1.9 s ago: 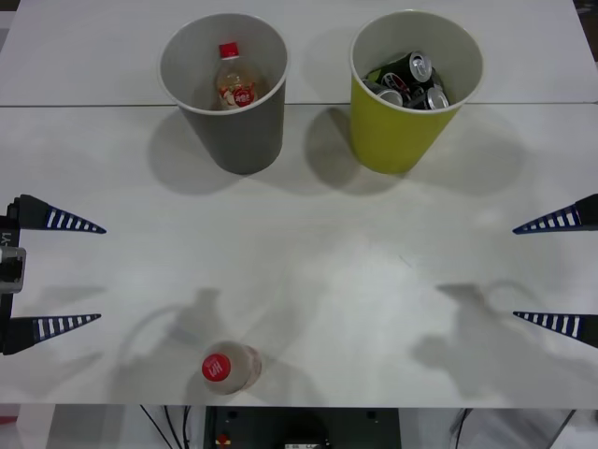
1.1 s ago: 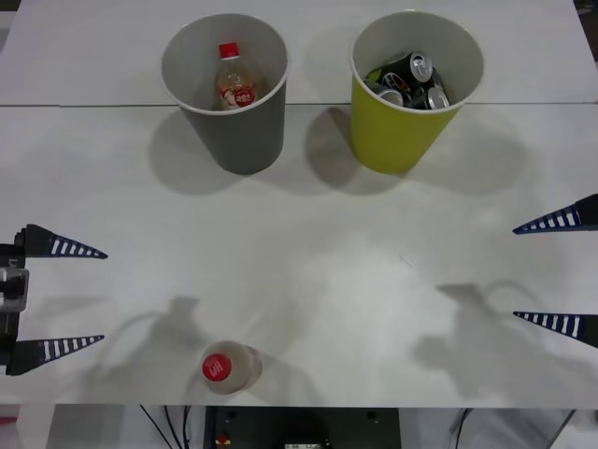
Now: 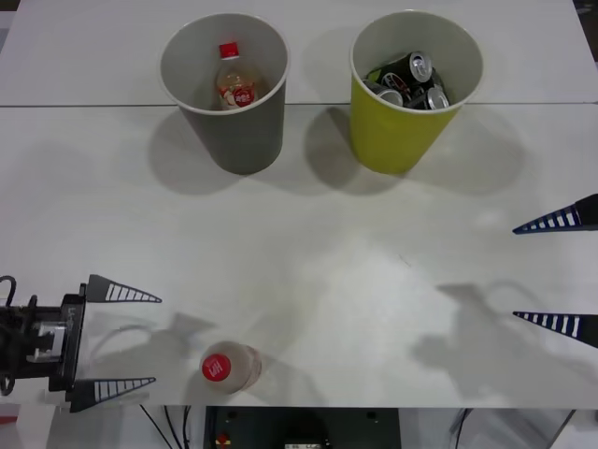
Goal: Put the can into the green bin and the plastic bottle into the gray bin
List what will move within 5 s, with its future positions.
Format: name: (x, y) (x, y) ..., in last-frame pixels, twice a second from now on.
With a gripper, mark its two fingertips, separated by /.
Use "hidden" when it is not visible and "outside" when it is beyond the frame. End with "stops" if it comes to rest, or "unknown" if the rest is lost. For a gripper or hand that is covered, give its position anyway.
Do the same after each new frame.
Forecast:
clear plastic bottle with red cap and pale label: (233, 367) (233, 367) (233, 367) (233, 367) (233, 366) (246, 354) (243, 346) (206, 314) (149, 277) (79, 231) (56, 180)
robot's left gripper: (152, 377)/(157, 305) (187, 384)/(189, 311) (220, 394)/(219, 319) (252, 395)/(248, 320) (268, 388)/(263, 315) (271, 366)/(269, 338) (268, 356)/(267, 339) (233, 323)/(231, 307) (176, 282)/(174, 269) (105, 247)/(103, 235) (69, 199)/(65, 187)

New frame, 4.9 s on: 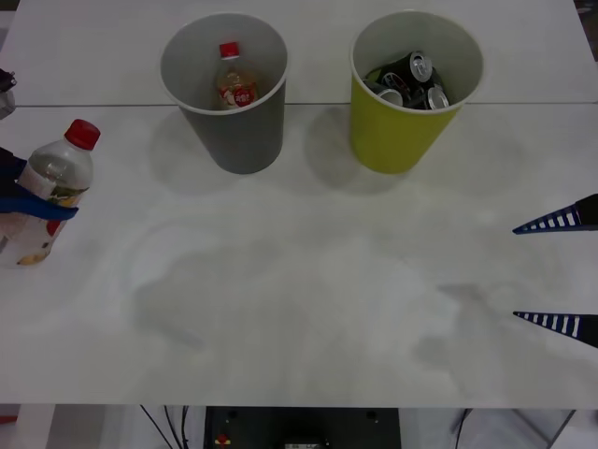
clear plastic bottle with red cap and pale label: (44, 196) (90, 136) (137, 75) (184, 23) (224, 25) (220, 72) (206, 70) stops
robot's left gripper: (73, 214)/(70, 203) (91, 145)/(86, 133) (149, 56)/(142, 47) (203, 24)/(194, 15) (249, 4)/outside (272, 15)/outside (213, 35)/(177, 5) (147, 86)/(120, 43) (104, 162)/(92, 99) (91, 230)/(90, 158) (96, 275)/(99, 198)

